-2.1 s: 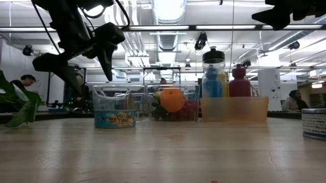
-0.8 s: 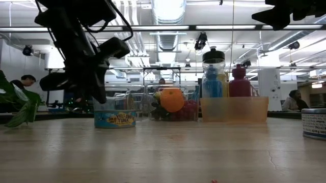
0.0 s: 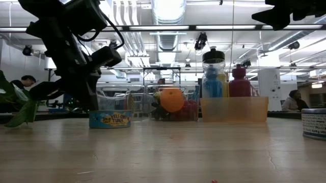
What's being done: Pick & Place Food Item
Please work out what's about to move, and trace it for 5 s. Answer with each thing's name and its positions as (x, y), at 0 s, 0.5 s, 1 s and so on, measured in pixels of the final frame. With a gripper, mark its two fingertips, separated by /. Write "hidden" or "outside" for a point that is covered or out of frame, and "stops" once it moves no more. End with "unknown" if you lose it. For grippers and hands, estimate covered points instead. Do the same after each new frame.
teal and yellow tuna can: (110, 119) (108, 119) (108, 119) (107, 117) (103, 113) (91, 107) (94, 107) (95, 107) (96, 107) (98, 107) (100, 107)
green leafy plant: (13, 100) (13, 100) (13, 100) (11, 101) (9, 101) (3, 102) (3, 102) (3, 102) (3, 102) (5, 104) (7, 105)
robot's left gripper: (95, 113)/(95, 113) (95, 110)/(95, 110) (93, 106)/(93, 106) (92, 112)/(92, 112) (87, 114)/(87, 114) (81, 118)/(81, 118) (82, 117)/(82, 117) (82, 117)/(82, 117) (74, 113)/(74, 113) (79, 87)/(82, 85) (82, 83)/(102, 73)

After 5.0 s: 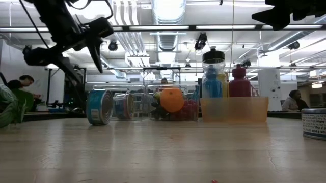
teal and yellow tuna can: (100, 107) (100, 107) (101, 107) (101, 107) (101, 107) (100, 107) (99, 107) (100, 106) (106, 90) (111, 75) (116, 64)
robot's left gripper: (82, 83)/(102, 73) (94, 72)/(115, 67) (96, 84)/(116, 82) (93, 94)/(114, 92) (89, 110)/(110, 107) (90, 111)/(109, 108) (95, 110)/(105, 109) (96, 110)/(107, 109) (102, 95)/(113, 93) (108, 63)/(118, 61) (112, 67)/(120, 67)

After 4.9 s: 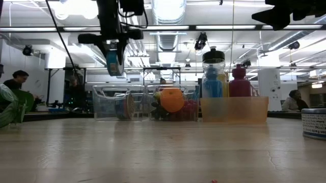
teal and yellow tuna can: (115, 63) (118, 72) (120, 87) (121, 95) (122, 100) (123, 106) stops
robot's left gripper: (112, 66)/(120, 65) (115, 74)/(122, 74) (116, 89)/(123, 90) (118, 101)/(125, 103) (118, 106)/(125, 107) (116, 105)/(128, 108) (115, 97)/(132, 99) (121, 73)/(137, 71) (141, 45)/(156, 38) (150, 16)/(157, 2) (138, 25)/(140, 11)

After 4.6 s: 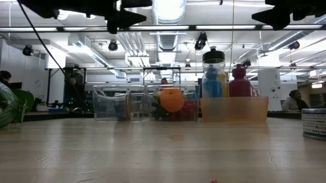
dark blue tuna can: (325, 125) (325, 125) (325, 125) (325, 125) (325, 125) (325, 125) (325, 125) (325, 125) (325, 125) (311, 124) (286, 124)
robot's left gripper: (146, 17)/(152, 3) (138, 25)/(140, 11) (138, 27)/(140, 13) (137, 32)/(139, 20) (135, 37)/(137, 25) stops
robot's right gripper: (265, 4)/(252, 18) (265, 4)/(252, 18) (265, 4)/(252, 18) (265, 4)/(252, 17) outside/(251, 14) outside/(249, 10) (250, 2)/(249, 4) (282, 36)/(282, 36) outside outside outside

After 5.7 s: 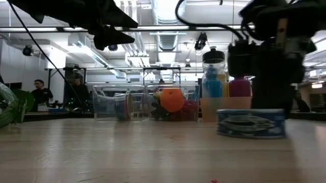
dark blue tuna can: (251, 124) (196, 123) (153, 122) (142, 121) (149, 120) (149, 120) (149, 120) (150, 120) (151, 120) stops
robot's left gripper: (134, 40)/(137, 26) (134, 41)/(137, 27) (134, 42)/(137, 28) (132, 46)/(135, 32) (130, 52)/(134, 32) (127, 56)/(122, 43) (124, 105)/(116, 105) (128, 115)/(119, 118) (131, 123)/(123, 128) (135, 122)/(127, 127) (137, 120)/(130, 125)
robot's right gripper: (263, 125)/(263, 125) (211, 131)/(211, 131) (155, 129)/(155, 129) (150, 109)/(150, 109) (173, 59)/(173, 59) (175, 81)/(175, 81) (165, 93)/(165, 93) (161, 100)/(161, 100) (177, 113)/(177, 113) (175, 104)/(175, 104) (172, 105)/(172, 105)

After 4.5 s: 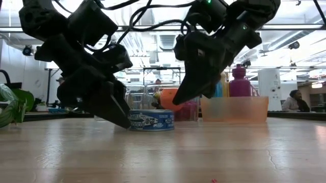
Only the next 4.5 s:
dark blue tuna can: (151, 120) (153, 120) (153, 120) (156, 120) (162, 115) (168, 109) (174, 104) (170, 120) (166, 120) (165, 120)
robot's left gripper: (135, 122)/(127, 127) (137, 120)/(130, 125) (138, 118)/(132, 124) (144, 112)/(139, 116) (151, 105)/(147, 108) (158, 97)/(156, 97) (167, 86)/(165, 85) (164, 90)/(162, 90) (159, 97)/(156, 98) (156, 109)/(151, 110)
robot's right gripper: (175, 104)/(175, 104) (172, 105)/(172, 105) (173, 108)/(173, 108) (178, 112)/(178, 112) (181, 114)/(181, 114) (189, 120)/(189, 120) (200, 128)/(200, 128) (197, 127)/(197, 127) (195, 120)/(195, 120) (196, 122)/(196, 122)

